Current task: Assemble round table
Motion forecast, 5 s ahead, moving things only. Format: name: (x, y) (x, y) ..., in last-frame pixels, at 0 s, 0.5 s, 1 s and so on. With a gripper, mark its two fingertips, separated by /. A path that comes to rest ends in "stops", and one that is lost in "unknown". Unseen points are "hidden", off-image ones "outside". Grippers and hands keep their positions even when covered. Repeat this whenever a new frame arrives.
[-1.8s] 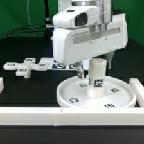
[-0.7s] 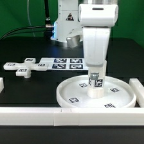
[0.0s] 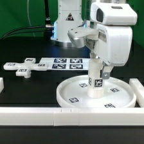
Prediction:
gripper: (104, 77)/(94, 68) (101, 76)/(94, 70) (100, 76)/(94, 70) (97, 76)/(99, 70) (93, 76)/(103, 71) (90, 74)/(105, 72) (89, 73)/(106, 73) (86, 73)/(109, 74) (82, 62)/(107, 62) (81, 61)/(106, 61) (59, 60)/(83, 59)

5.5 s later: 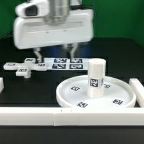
white cross-shaped table base: (26, 67) (26, 67) (26, 67) (26, 67) (26, 67) (26, 67) (26, 67) (26, 67) (26, 67) (26, 67) (31, 64)
gripper: (45, 62)/(68, 59) (34, 61)/(57, 58) (27, 63)/(47, 59) (24, 64)/(44, 59) (13, 63)/(33, 59) (14, 65)/(33, 61) (14, 65)/(33, 61) (15, 67)/(34, 62) (16, 70)/(34, 65) (18, 70)/(33, 65) (21, 69)/(33, 65)

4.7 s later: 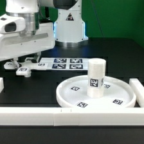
white cross-shaped table base: (26, 66) (35, 63) (61, 53) (66, 49) (89, 38) (94, 41) (98, 47) (98, 50) (97, 53) (96, 56) (96, 57)
gripper: (19, 69)/(32, 66) (30, 65)/(43, 61) (53, 55)/(68, 52) (58, 51)/(72, 48) (79, 39)/(94, 36) (87, 42)/(102, 39) (91, 49)/(105, 46) (91, 51)/(105, 47) (90, 55)/(104, 51) (89, 59)/(103, 56) (89, 60)/(103, 56)

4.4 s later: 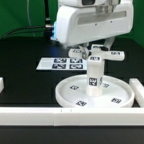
white cross-shaped table base: (96, 56) (96, 57) (96, 58) (97, 58) (97, 58) (97, 58) (98, 58) (97, 58) (97, 59) stops
gripper: (89, 58)/(103, 54) (89, 60)/(103, 56) (89, 60)/(103, 56) (88, 60)/(104, 57) (89, 59)/(107, 59) (89, 58)/(107, 60) (92, 58)/(105, 61) (96, 58)/(100, 62) (99, 57)/(96, 62) (101, 51)/(98, 57) (102, 46)/(100, 50)

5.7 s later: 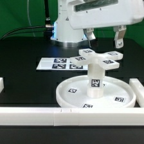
gripper: (97, 47)/(116, 47) (92, 49)/(120, 47) (91, 50)/(120, 46) (95, 51)/(116, 46) (97, 52)/(111, 46) (95, 57)/(104, 50) (93, 61)/(101, 54) (92, 62)/(100, 56) (92, 61)/(99, 56) (88, 60)/(104, 57) (88, 60)/(107, 58)

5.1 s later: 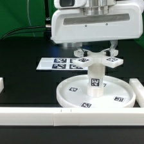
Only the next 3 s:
gripper: (88, 59)/(107, 58) (89, 58)/(106, 60) (91, 58)/(104, 61) (95, 58)/(100, 61) (99, 57)/(98, 62) (100, 47)/(103, 52) (96, 48)/(112, 52)

